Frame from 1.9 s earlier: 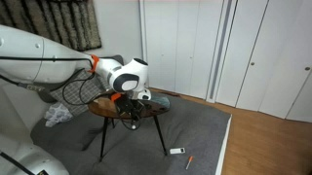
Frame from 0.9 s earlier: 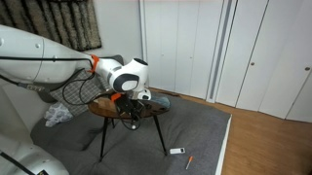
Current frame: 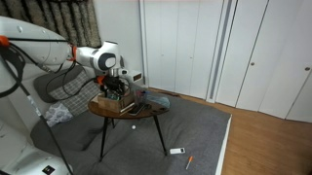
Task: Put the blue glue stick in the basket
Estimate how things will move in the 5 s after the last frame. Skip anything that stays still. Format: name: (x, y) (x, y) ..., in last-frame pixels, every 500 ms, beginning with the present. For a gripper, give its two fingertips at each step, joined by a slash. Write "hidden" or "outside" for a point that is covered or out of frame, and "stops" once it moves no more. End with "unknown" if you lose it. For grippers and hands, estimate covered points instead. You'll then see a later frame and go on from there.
gripper: (120, 100)/(107, 97) (115, 87)/(102, 89) (110, 84)/(98, 86) (110, 83)/(97, 86) (102, 80)/(91, 84) (102, 82)/(94, 87) (106, 85)/(98, 90) (109, 88)/(101, 93) (110, 89)/(103, 94) (110, 92)/(105, 96) (109, 93)/(107, 95)

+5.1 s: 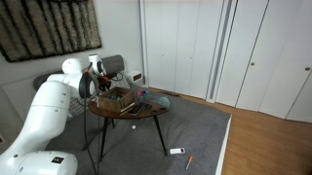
blue and white glue stick: hidden (105, 83) (109, 81) (115, 78) (121, 75) (128, 81) (135, 86) (136, 87) (136, 88) (137, 89) (138, 90)
gripper: (109, 92)/(107, 94) (106, 84)/(104, 85) (112, 73)/(109, 74) (117, 72)/(114, 73) (123, 75)/(120, 77) (133, 81)/(130, 82) (137, 85)/(134, 86) (137, 86)/(134, 87) (138, 87)/(135, 88) (140, 87)/(137, 88) (140, 88)/(137, 90)

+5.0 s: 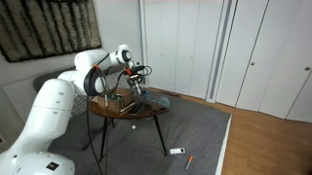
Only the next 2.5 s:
gripper: (140, 88)/(137, 90) (142, 86)/(134, 88) (140, 78)/(129, 80) (134, 70)/(123, 72) (124, 66)/(112, 67) (118, 71)/(105, 72)

